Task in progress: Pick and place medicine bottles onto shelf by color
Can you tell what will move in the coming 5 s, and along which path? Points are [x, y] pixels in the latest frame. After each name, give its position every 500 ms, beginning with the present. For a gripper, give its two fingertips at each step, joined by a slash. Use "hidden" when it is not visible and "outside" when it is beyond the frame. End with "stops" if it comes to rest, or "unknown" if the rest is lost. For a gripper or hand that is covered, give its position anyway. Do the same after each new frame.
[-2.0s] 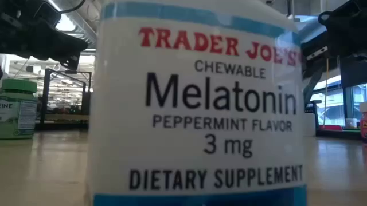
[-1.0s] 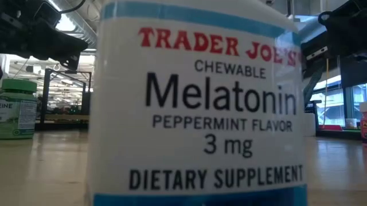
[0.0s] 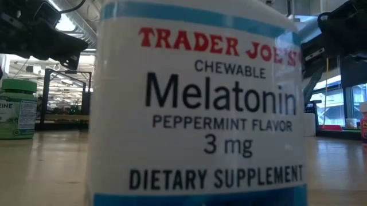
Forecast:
robot's left gripper: [84, 44]/[82, 43] [89, 16]/[87, 15] outside [73, 9]/[73, 6] [56, 16]/[56, 14] [43, 23]/[44, 21] [40, 22]/[40, 20] [41, 27]/[42, 25] [44, 30]/[44, 28] [39, 34]/[41, 29] [27, 51]/[32, 37]
robot's right gripper: [321, 26]/[319, 28] [310, 31]/[308, 33] [308, 32]/[307, 33] [316, 29]/[315, 29] [318, 22]/[316, 23] [309, 4]/[307, 6] [283, 0]/[282, 2] [279, 0]/[277, 2] stops

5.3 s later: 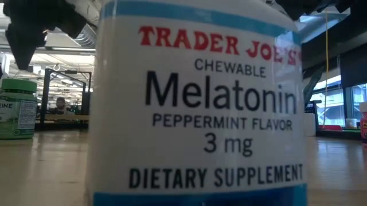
green medicine bottle: [17, 109] [17, 109] [17, 109] [17, 109] [21, 103] [51, 71] [91, 46] hidden hidden hidden hidden
robot's left gripper: [22, 70]/[26, 60] [20, 89]/[24, 83] [24, 98]/[28, 92] [19, 101]/[21, 98] [17, 99]/[21, 97] [52, 62]/[61, 53] [86, 40]/[95, 33] [106, 44]/[115, 41] [108, 62]/[117, 60] [106, 74]/[114, 73] [103, 83]/[110, 85]
robot's right gripper: outside/[277, 2] outside/[277, 2] outside/[277, 2] outside/[277, 2] [278, 0]/[277, 2] outside/[277, 2] [278, 0]/[277, 2] [267, 11]/[266, 12] [252, 29]/[252, 30] stops

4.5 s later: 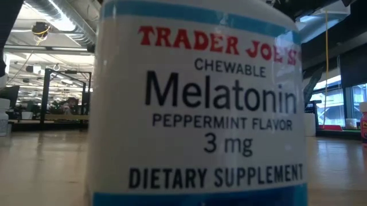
robot's left gripper: [106, 74]/[114, 73] [103, 83]/[110, 85] [100, 91]/[108, 93] [100, 97]/[108, 99] [99, 98]/[106, 100] [97, 98]/[105, 99] [98, 98]/[105, 99] [97, 98]/[105, 99] [95, 97]/[105, 99] [95, 91]/[105, 94] [104, 70]/[114, 70]

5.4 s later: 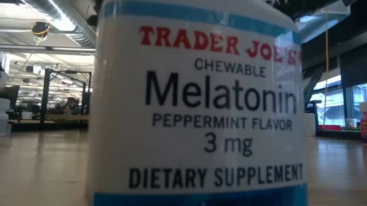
robot's left gripper: [115, 42]/[123, 36] [107, 23]/[114, 9] [96, 38]/[97, 24] [94, 38]/[93, 24] [97, 31]/[99, 17] [99, 30]/[101, 17] [98, 30]/[100, 16] [96, 29]/[97, 14] [70, 31]/[72, 16] stops
robot's right gripper: [252, 30]/[252, 31] [252, 30]/[252, 31] [252, 30]/[252, 31] [248, 14]/[248, 15] [279, 11]/[279, 11] [319, 15]/[320, 21] [304, 26]/[305, 39] [263, 47]/[272, 61] [253, 43]/[260, 59] [220, 35]/[231, 49] [200, 12]/[208, 29]

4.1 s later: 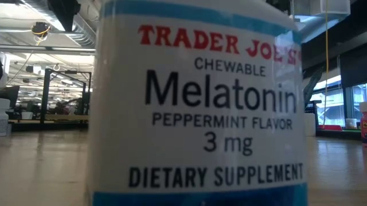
robot's left gripper: [70, 31]/[72, 16] [71, 31]/[72, 16] [72, 32]/[72, 16] [73, 32]/[71, 16] [74, 31]/[71, 16] [77, 31]/[75, 15] [78, 30]/[76, 14] [79, 30]/[77, 14] [79, 30]/[77, 14] [80, 30]/[76, 14] [82, 30]/[79, 13]
robot's right gripper: [244, 43]/[252, 59] [209, 24]/[218, 40] [200, 11]/[207, 29] [196, 33]/[207, 49] [228, 58]/[243, 68] [216, 71]/[233, 81] [210, 82]/[227, 92] [206, 89]/[223, 99] stops

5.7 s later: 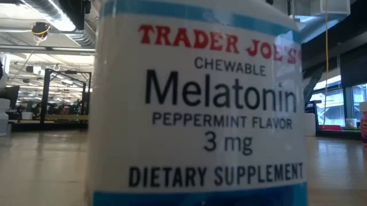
robot's left gripper: [82, 29]/[80, 13] [83, 29]/[80, 13] [83, 29]/[80, 12] [85, 29]/[82, 11] [86, 28]/[83, 11] [86, 28]/[83, 11] [86, 28]/[83, 11] [86, 28]/[83, 11] [86, 28]/[83, 11] [90, 28]/[87, 11] [114, 25]/[112, 12]
robot's right gripper: [198, 86]/[214, 96] [195, 83]/[216, 96] [192, 91]/[214, 103] [193, 109]/[214, 118] [192, 111]/[212, 120] [193, 111]/[213, 120] [199, 114]/[214, 120] [188, 87]/[200, 94] [178, 44]/[187, 54] [159, 27]/[167, 36] [149, 15]/[155, 24]

